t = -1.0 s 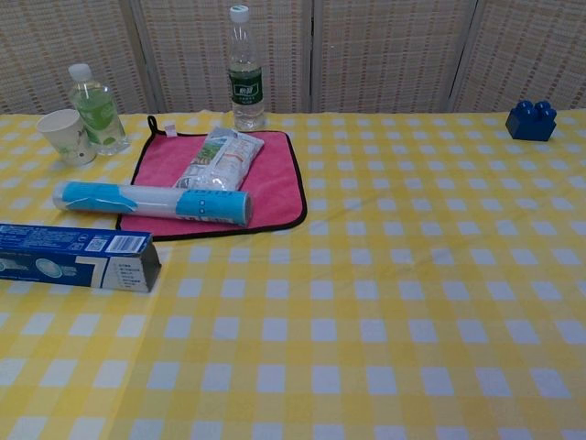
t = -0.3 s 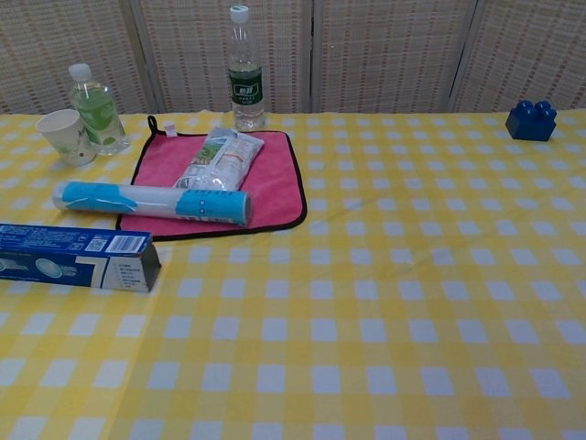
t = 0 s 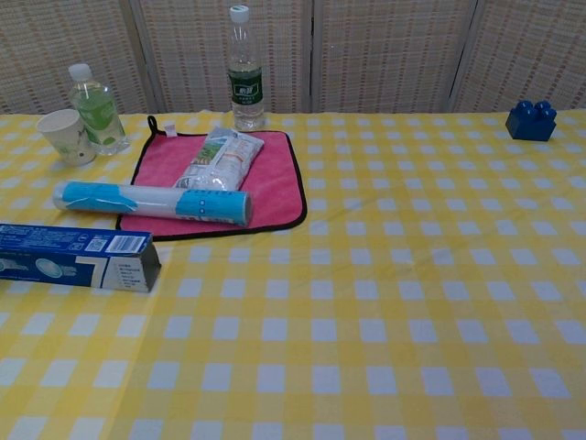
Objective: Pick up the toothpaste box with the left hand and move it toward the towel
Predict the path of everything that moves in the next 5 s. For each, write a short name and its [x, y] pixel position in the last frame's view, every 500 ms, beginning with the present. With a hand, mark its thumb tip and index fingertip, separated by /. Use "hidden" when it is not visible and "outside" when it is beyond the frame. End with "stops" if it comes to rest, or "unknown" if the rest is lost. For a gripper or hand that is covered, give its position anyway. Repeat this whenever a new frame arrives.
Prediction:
blue toothpaste box: [66, 256] [66, 256] [66, 256] [66, 257] [64, 243] [41, 195] [30, 173] [41, 169] [37, 131] [35, 135] [22, 175]
floral toothpaste tube: hidden hidden hidden hidden hidden hidden hidden [120, 218] [144, 203] [151, 202] [133, 239]
left five-fingered robot hand: outside [0, 215]/[46, 138] [11, 251]/[68, 189] [27, 266]/[64, 225] [30, 254]/[51, 220] [0, 213]/[11, 176] outside [0, 179]/[0, 133] outside outside outside

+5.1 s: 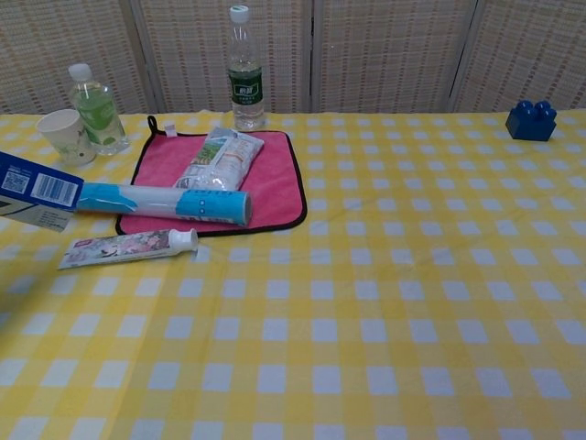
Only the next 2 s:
blue toothpaste box: [18, 184] [62, 232] [102, 271] [121, 274] [122, 273]
left five-fingered robot hand: outside [6, 238]/[42, 192] [23, 244]/[101, 178] [7, 216]/[84, 137] outside

